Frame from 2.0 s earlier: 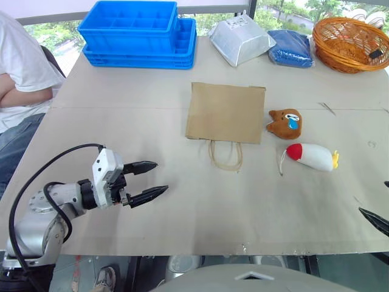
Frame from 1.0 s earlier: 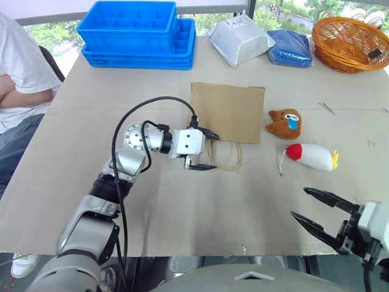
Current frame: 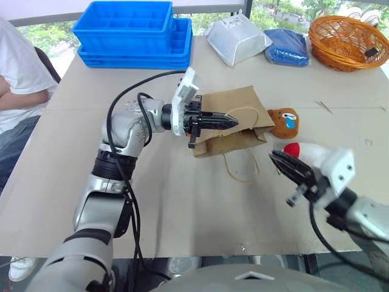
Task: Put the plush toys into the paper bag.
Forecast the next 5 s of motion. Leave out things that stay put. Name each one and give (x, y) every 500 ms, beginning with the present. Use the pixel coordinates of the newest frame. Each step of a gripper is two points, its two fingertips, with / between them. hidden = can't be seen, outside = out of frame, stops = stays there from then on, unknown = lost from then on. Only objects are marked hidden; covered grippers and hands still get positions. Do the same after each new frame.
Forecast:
brown paper bag: (231, 122) (235, 122) (235, 120) (224, 121) (213, 131) (210, 133) (207, 132) (203, 125) stops
brown bear plush toy: (283, 123) (284, 123) (287, 121) (282, 119) (282, 119) (280, 118) (277, 118) (277, 118) (278, 118) (282, 119) (282, 119)
left gripper: (238, 121)/(238, 123) (247, 99)/(248, 101) (243, 80)/(244, 82) (238, 69)/(239, 72) (243, 79)/(245, 82) (245, 84)/(246, 86) (244, 73)/(246, 75) (230, 41)/(232, 43) (214, 44)/(216, 47) (208, 74)/(210, 76) (221, 81)/(223, 83)
right gripper: (272, 151)/(269, 155) (239, 132)/(238, 136) (230, 130)/(228, 133) (218, 125)/(216, 128) (210, 128)/(208, 131) (200, 133)/(199, 136) (191, 138)/(190, 141) (187, 134)/(186, 137) (189, 133)/(188, 136) (212, 121)/(205, 129) (256, 74)/(231, 97)

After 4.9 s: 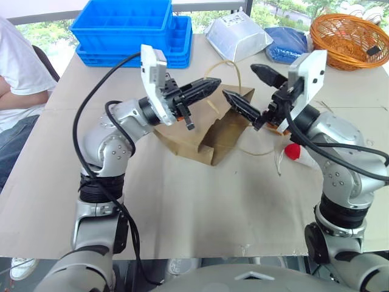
brown paper bag: (205, 124) (208, 124) (210, 124) (211, 124) (211, 124) (211, 124) (208, 124) (205, 124) (198, 123) (188, 127) (186, 128)
brown bear plush toy: (282, 119) (283, 119) (283, 119) hidden hidden hidden (282, 120) (274, 115) (222, 125) hidden (199, 137)
white and red chicken plush toy: (310, 156) (311, 153) (312, 150) hidden hidden hidden (211, 131) (210, 131) hidden hidden hidden
left gripper: (219, 80)/(221, 82) (227, 86)/(229, 88) (235, 92)/(237, 94) (235, 90)/(236, 92) (235, 90)/(236, 92) (234, 90)/(236, 92) (232, 87)/(233, 89) (227, 85)/(229, 86) (232, 80)/(234, 82) (230, 87)/(231, 89) (226, 92)/(227, 94)
right gripper: (250, 66)/(222, 91) (281, 104)/(264, 121) (311, 143)/(306, 150) (297, 132)/(293, 143) (268, 117)/(263, 136) (260, 99)/(249, 127) (283, 114)/(275, 129) (277, 109)/(274, 118) (221, 119)/(219, 126) (206, 125)/(202, 149) (247, 124)/(234, 142)

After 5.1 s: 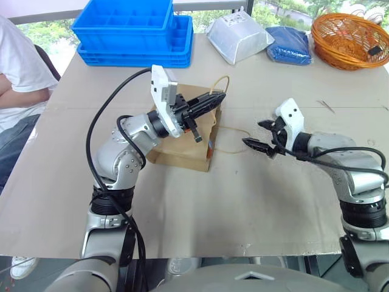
brown paper bag: (186, 128) (187, 128) (187, 127) (232, 120) (249, 119) (242, 119) (235, 118) (234, 118) (233, 118) (232, 117) (238, 114)
brown bear plush toy: (199, 137) (200, 136) (201, 134) (220, 127) (225, 123) (221, 123) (216, 123) (215, 122) (214, 121) (213, 120) (216, 118)
left gripper: (225, 93)/(226, 95) (222, 84)/(223, 86) (218, 72)/(219, 75) (220, 53)/(221, 55) (220, 54)/(223, 58) (211, 67)/(216, 74) (202, 80)/(210, 91) (194, 95)/(201, 112) (194, 108)/(200, 127) (194, 121)/(198, 142) (203, 116)/(214, 134)
right gripper: (257, 123)/(242, 139) (253, 117)/(243, 125) (244, 99)/(242, 102) (262, 64)/(260, 67) (268, 60)/(265, 65) (269, 86)/(261, 97) (270, 111)/(258, 128) (257, 124)/(249, 137) (234, 133)/(229, 142) (210, 142)/(209, 146) (208, 141)/(206, 144)

